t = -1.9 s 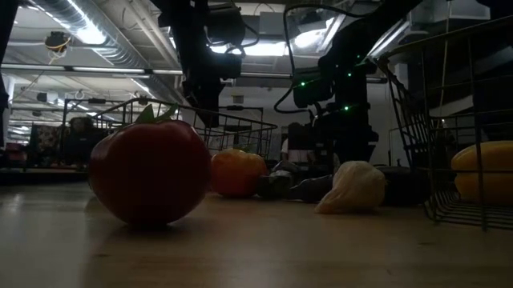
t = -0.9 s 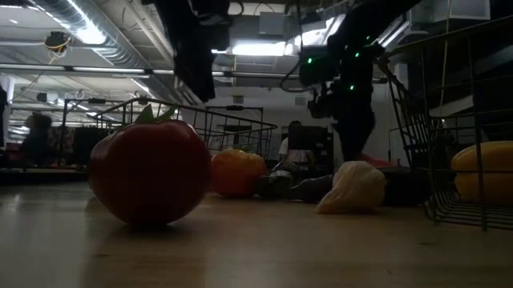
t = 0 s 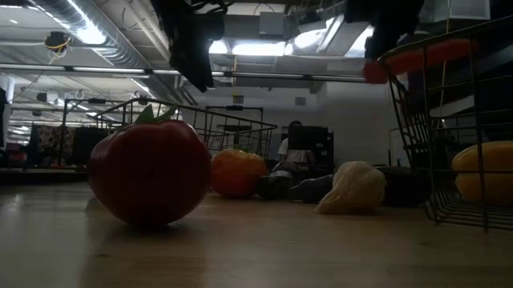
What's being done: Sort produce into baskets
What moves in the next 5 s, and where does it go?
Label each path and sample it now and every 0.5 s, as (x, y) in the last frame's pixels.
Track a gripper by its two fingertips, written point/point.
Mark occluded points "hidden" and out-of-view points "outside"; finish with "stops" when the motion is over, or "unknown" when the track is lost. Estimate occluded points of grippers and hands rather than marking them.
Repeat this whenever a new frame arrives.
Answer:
orange carrot: (422, 58) (473, 43) (484, 71) (491, 104) (493, 153) (495, 195) stops
robot's left gripper: (206, 91)/(212, 86) (207, 91)/(213, 86) (207, 91)/(213, 86) (207, 91)/(213, 86) (207, 91)/(213, 86) (210, 83)/(215, 77) (217, 45)/(220, 31) (207, 18)/outside (192, 10)/outside (191, 26)/outside (195, 22)/outside
robot's right gripper: (373, 51)/(369, 65) (464, 13)/(436, 37) outside/(461, 34) outside/(461, 87) outside/(447, 89) outside/(447, 103) (464, 43)/(415, 76) (413, 60)/(385, 73) (402, 69)/(379, 79) stops

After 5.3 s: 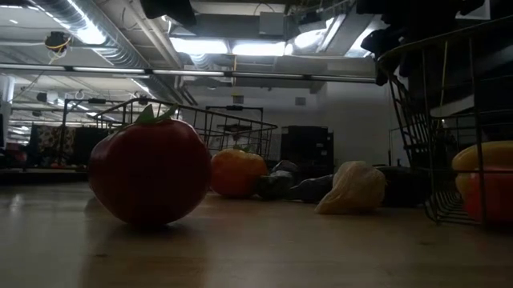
red tomato: (150, 171) (150, 171) (150, 171) (150, 171) (150, 171) (150, 171) (150, 171) (150, 171) (150, 171) (156, 158) (190, 102)
robot's left gripper: (194, 21)/outside (196, 16)/outside (198, 18)/outside (216, 8)/outside (206, 18)/outside (186, 66)/outside (185, 99)/(155, 42) (180, 120)/(149, 72) (169, 182)/(133, 180) (178, 185)/(160, 186) (205, 120)/(200, 83)
robot's right gripper: (402, 69)/(379, 79) (402, 69)/(379, 79) (397, 67)/(375, 77) (383, 60)/(363, 72) (375, 56)/(356, 68) (373, 55)/(355, 67) (373, 55)/(355, 67) (373, 55)/(355, 67) (366, 50)/(349, 63) stops

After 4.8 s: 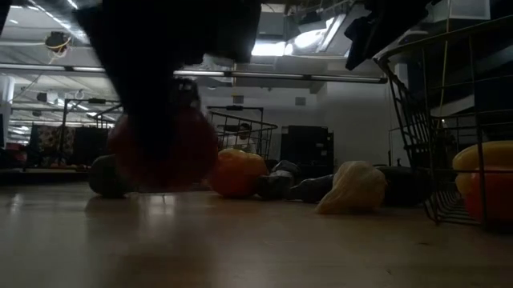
red tomato: (163, 145) (230, 37) (214, 77) (198, 110) (183, 132) (171, 151) (171, 154) (170, 166) stops
robot's left gripper: (178, 169)/(161, 150) (232, 63)/(242, 23) (220, 80)/(235, 64) (191, 131)/(208, 124) (168, 158)/(185, 156) (167, 159)/(183, 157) (166, 160)/(182, 157) (165, 160)/(183, 157) (169, 155)/(188, 151) (188, 139)/(206, 132) (210, 114)/(229, 102)
robot's right gripper: (366, 50)/(349, 63) (364, 49)/(347, 62) (357, 44)/(342, 58) (357, 44)/(342, 58) (357, 44)/(342, 58) (357, 44)/(342, 58) (357, 44)/(342, 58) (357, 44)/(342, 58) (353, 47)/(339, 58) (347, 42)/(333, 54) (338, 43)/(327, 61)

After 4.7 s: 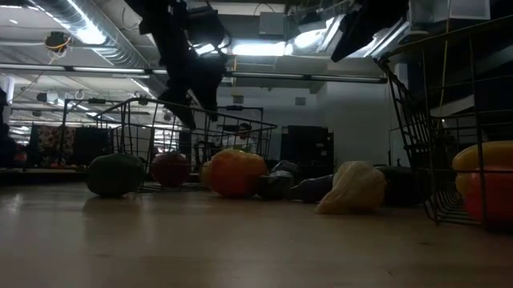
orange carrot: (495, 195) (495, 195) (495, 195) (495, 195) (495, 195) (495, 195) (498, 196) (500, 196) (508, 201) stops
long purple eggplant: (365, 187) (365, 187) (365, 187) (365, 187) (365, 187) (365, 187) (365, 178) (363, 145) (371, 71) (395, 25) (436, 40)
wire basket: (459, 126) (459, 126) (459, 126) (459, 126) (459, 126) (459, 126) (460, 126) (462, 126) (470, 127) stops
yellow corn cob: (489, 172) (489, 172) (489, 172) (489, 172) (489, 172) (489, 172) (489, 172) (489, 172) (499, 170) stops
robot's left gripper: (197, 129)/(216, 121) (215, 108)/(233, 95) (218, 105)/(236, 90) stops
robot's right gripper: (346, 41)/(334, 54) (335, 70)/(323, 87) (322, 109)/(322, 131) (326, 134)/(323, 154) (325, 139)/(321, 155) (339, 168)/(329, 180) (346, 184)/(338, 191) (341, 139)/(335, 147) (350, 49)/(342, 65) outside/(397, 22) outside/(493, 10)

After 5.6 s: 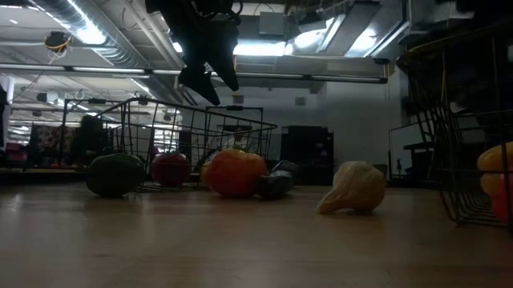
long purple eggplant: (486, 58) (490, 132) (491, 157) (487, 192) (486, 193) stops
robot's left gripper: (220, 103)/(236, 89) (223, 101)/(238, 85) (224, 98)/(238, 82) (226, 91)/(236, 69) (188, 81)/(190, 51) (125, 90)/(114, 81) (103, 136)/(88, 146) (128, 150)/(110, 165) (127, 165)/(111, 183) (124, 172)/(111, 187) (123, 177)/(115, 184)
robot's right gripper: outside outside/(509, 140) outside/(510, 142) outside/(490, 143) stops

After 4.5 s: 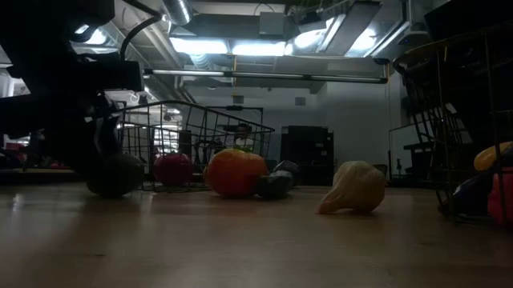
dark green avocado: (115, 175) (119, 174) (150, 131) (229, 36) (244, 60) (212, 121) (204, 150) (203, 162) (203, 167) stops
robot's left gripper: (124, 172)/(111, 187) (123, 177)/(115, 184) (148, 144)/(145, 136) (237, 41)/(247, 14) (237, 70)/(252, 67) (200, 128)/(216, 128) (193, 146)/(209, 147) (191, 146)/(210, 147) (193, 144)/(213, 146) (210, 131)/(229, 130) (233, 92)/(247, 85)
robot's right gripper: outside/(489, 142) outside/(490, 142) outside/(496, 142) outside/(495, 142) outside/(495, 142) outside/(491, 142) outside/(491, 142) outside/(491, 142) outside/(491, 116) (443, 42)/(399, 53) (324, 66)/(311, 71)

